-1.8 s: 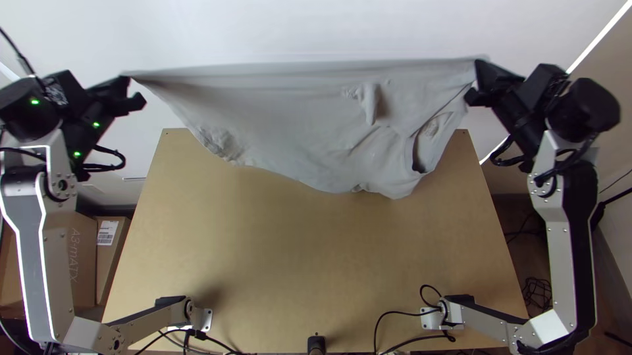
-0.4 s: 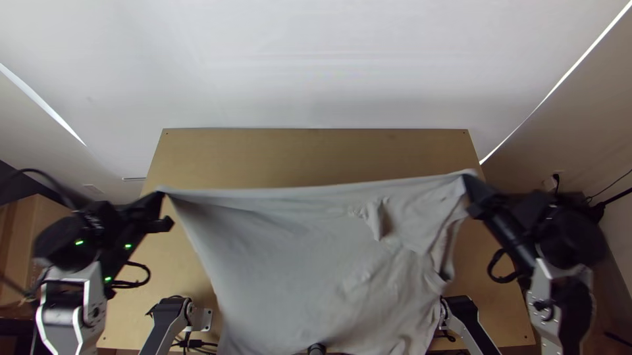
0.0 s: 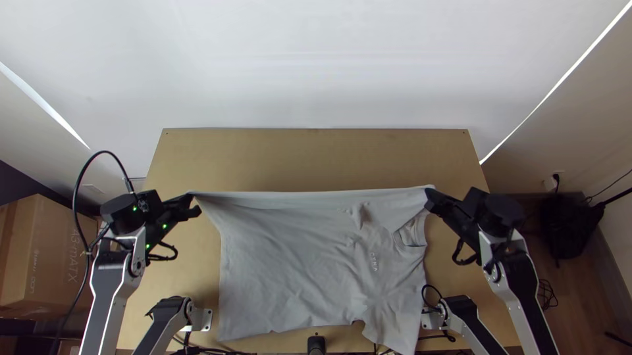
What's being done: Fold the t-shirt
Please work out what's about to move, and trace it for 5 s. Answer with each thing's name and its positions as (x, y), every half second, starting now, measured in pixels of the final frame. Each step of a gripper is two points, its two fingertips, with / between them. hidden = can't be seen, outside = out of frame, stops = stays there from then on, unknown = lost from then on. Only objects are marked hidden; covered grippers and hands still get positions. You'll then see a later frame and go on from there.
grey t-shirt: (323, 259) (320, 251) (317, 228) (317, 214) (318, 214) (318, 218) stops
robot's left gripper: (179, 198)/(205, 194) (193, 182)/(217, 178) (201, 159)/(223, 155) (207, 145)/(228, 141) (208, 156)/(229, 151) (206, 168)/(228, 163) (209, 179)/(231, 174) (209, 191)/(231, 186) (190, 182)/(214, 177) (186, 187)/(210, 181) (186, 189)/(210, 183)
robot's right gripper: (415, 183)/(437, 190) (394, 171)/(416, 180) (388, 148)/(409, 156) (384, 130)/(405, 138) (386, 135)/(407, 143) (385, 149)/(407, 157) (386, 165)/(408, 172) (388, 176)/(410, 184) (409, 187)/(434, 198) (404, 240)/(430, 250) (396, 248)/(421, 256)

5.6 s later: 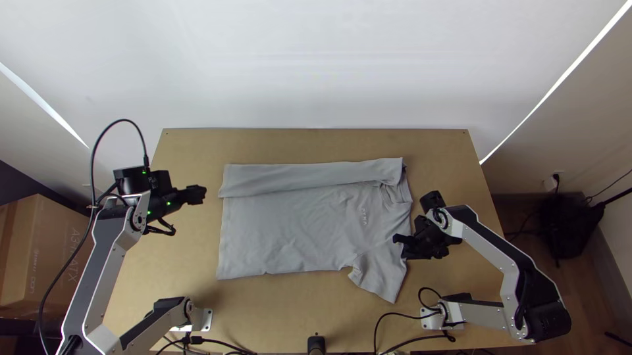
grey t-shirt: (318, 221) (318, 221) (318, 221) (319, 221) (320, 220) (321, 211) (319, 199) (317, 189) stops
robot's left gripper: (187, 194)/(212, 190) (194, 246)/(218, 252) (197, 274)/(218, 290) (209, 270)/(229, 285) (213, 262)/(233, 276) (208, 244)/(229, 256) (217, 216)/(217, 216) (207, 181)/(231, 187) (224, 170)/(224, 170) (211, 163)/(234, 165) (209, 181)/(228, 177)
robot's right gripper: (390, 253)/(414, 260) (390, 253)/(415, 259) (390, 253)/(414, 258) (391, 252)/(415, 258) (401, 244)/(426, 251) (406, 235)/(431, 240) (402, 205)/(428, 208) (390, 175)/(414, 178) (382, 157)/(404, 160) (395, 150)/(417, 154) (407, 132)/(422, 148)

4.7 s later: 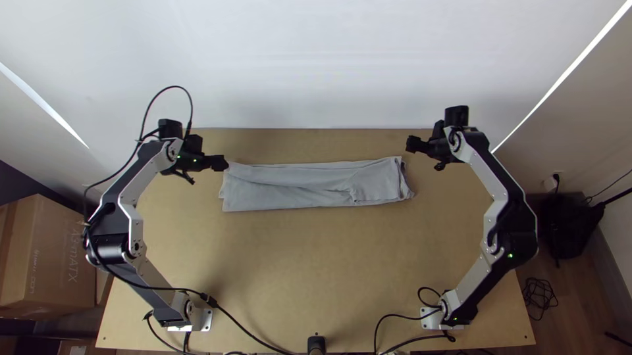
grey t-shirt: (316, 184) (316, 184) (316, 184) (318, 184) (287, 184) (265, 184) (292, 181) (301, 182) (304, 182) stops
robot's left gripper: (210, 167)/(231, 167) (212, 185)/(230, 182) (232, 187)/(249, 184) (241, 184)/(258, 180) (195, 192)/(212, 185) (191, 174)/(211, 169) (261, 162)/(282, 162) (296, 165)/(317, 166) (330, 162)/(352, 166) (267, 117)/(292, 118) (204, 128)/(231, 124)
robot's right gripper: (404, 145)/(428, 152) (408, 130)/(419, 148) (405, 133)/(415, 151) (399, 139)/(409, 157) (399, 142)/(410, 159) (392, 148)/(404, 164) (395, 147)/(407, 163) (405, 144)/(417, 161) (385, 167)/(400, 181) (353, 165)/(371, 174) (333, 165)/(350, 172)

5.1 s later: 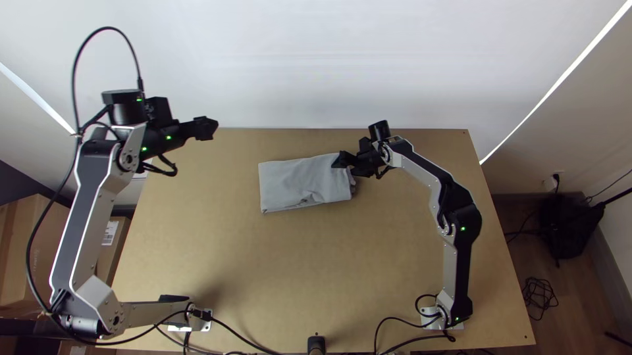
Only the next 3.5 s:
grey t-shirt: (306, 182) (307, 181) (366, 170) (405, 163) (413, 163) (419, 163) stops
robot's left gripper: (195, 128)/(222, 124) (146, 133)/(176, 124) (149, 137)/(178, 129) (150, 135)/(179, 128) (145, 137)/(173, 129) (122, 156)/(156, 151) (152, 189)/(185, 187) (174, 211)/(206, 213)
robot's right gripper: (329, 165)/(346, 172) (321, 165)/(338, 171) (383, 154)/(397, 165) (444, 157)/(456, 173) (512, 152)/(534, 168) (581, 140)/(628, 157) (504, 175)/(545, 187) (433, 210)/(465, 211)

